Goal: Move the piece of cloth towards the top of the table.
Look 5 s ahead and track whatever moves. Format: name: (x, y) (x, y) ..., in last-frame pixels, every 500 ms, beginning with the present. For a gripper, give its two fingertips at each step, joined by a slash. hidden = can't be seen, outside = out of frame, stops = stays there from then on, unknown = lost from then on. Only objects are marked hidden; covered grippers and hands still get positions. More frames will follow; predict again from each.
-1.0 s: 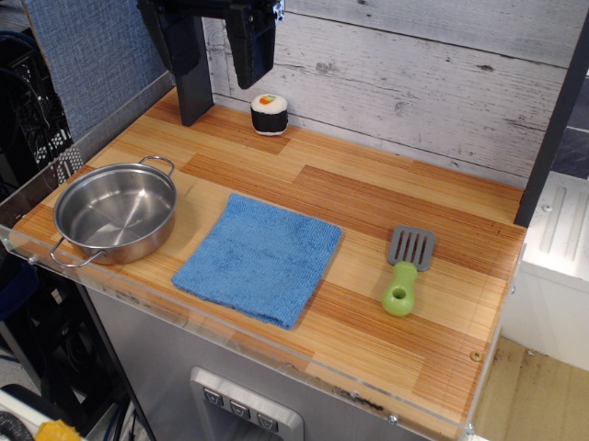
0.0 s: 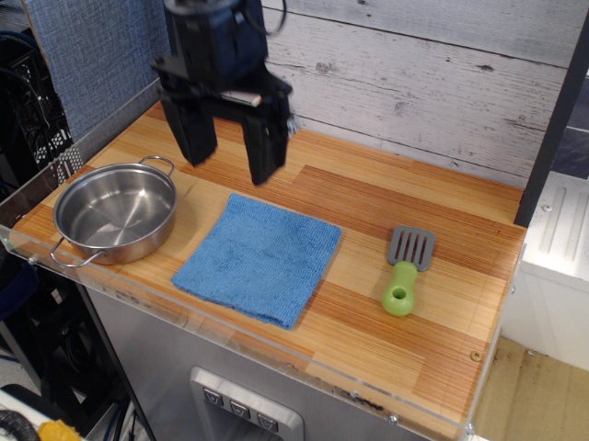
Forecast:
blue cloth: (259, 258) (259, 258) (259, 258) (259, 258) (259, 258) (260, 258) (270, 259) (305, 232) (357, 186) (362, 190) (375, 211)
grey spatula with green handle: (406, 269) (406, 269) (406, 269) (406, 269) (406, 269) (406, 269) (406, 269) (406, 269) (406, 269) (409, 272) (420, 275)
black robot gripper: (200, 164)/(263, 183) (223, 220)/(285, 243) (258, 236)/(318, 262) (246, 256)/(303, 287) (216, 251)/(270, 284) (239, 264)/(291, 296) (251, 272)/(302, 304) (288, 243)/(338, 272) (341, 192)/(387, 219) (343, 179)/(392, 207) (344, 125)/(403, 154)

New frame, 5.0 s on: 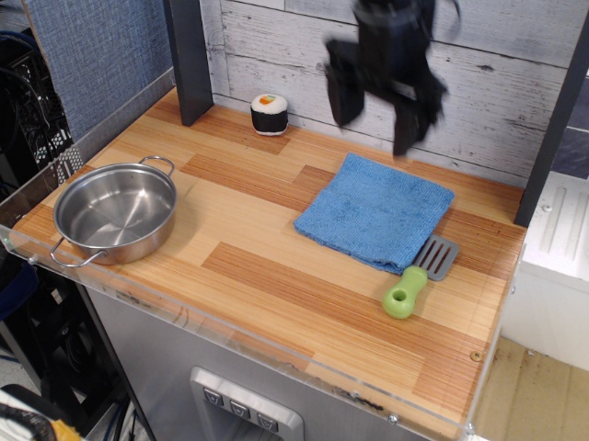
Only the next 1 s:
black robot gripper: (344, 125)/(403, 154) (314, 63)/(380, 82) (290, 56)/(356, 69)

